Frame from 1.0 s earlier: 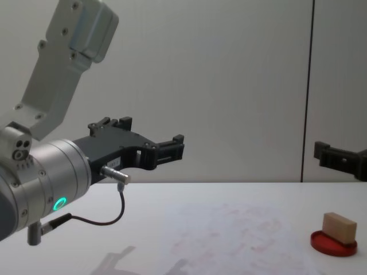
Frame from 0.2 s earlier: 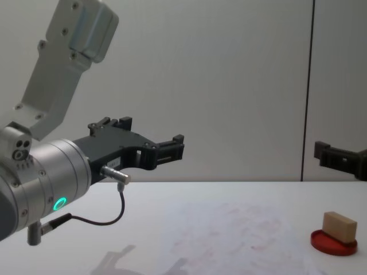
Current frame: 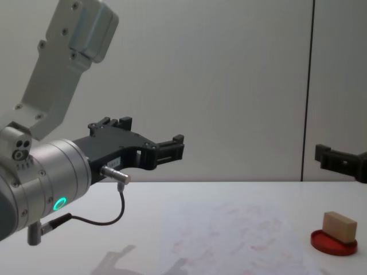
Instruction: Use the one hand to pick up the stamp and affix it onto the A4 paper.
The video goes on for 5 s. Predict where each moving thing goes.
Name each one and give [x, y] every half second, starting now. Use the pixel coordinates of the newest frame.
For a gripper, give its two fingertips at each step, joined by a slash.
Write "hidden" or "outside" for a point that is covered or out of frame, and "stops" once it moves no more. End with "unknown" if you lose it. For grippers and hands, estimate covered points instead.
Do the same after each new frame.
wooden block stamp: [339, 228] [339, 228] [339, 228] [339, 228] [339, 228] [339, 228] [332, 218] [299, 199] [253, 205] [241, 228] [238, 243]
right gripper: [319, 152]/[366, 143] [325, 178]/[366, 171] [325, 197]/[366, 191] [322, 211]/[365, 206] [323, 223]/[360, 218] [331, 227]/[354, 224] [328, 217]/[345, 215] [296, 198]/[313, 196] [251, 206]/[268, 202] [238, 229]/[254, 224] [235, 245]/[251, 239]

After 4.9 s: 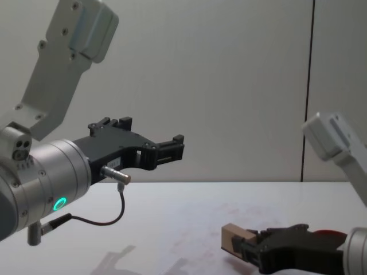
wooden block stamp: [238, 242] [238, 250] [240, 249] [251, 219] [281, 196] [315, 193] [329, 206] [336, 218] [336, 227] stops
right gripper: [235, 243]/[251, 238] [235, 252]/[251, 246] [238, 251]/[254, 245] [249, 220]/[265, 216] [278, 197]/[295, 194] [311, 193]/[329, 191] [325, 207]/[343, 204] [333, 219]/[350, 216] [331, 228]/[349, 223] [323, 227]/[352, 219] [315, 212]/[357, 201]

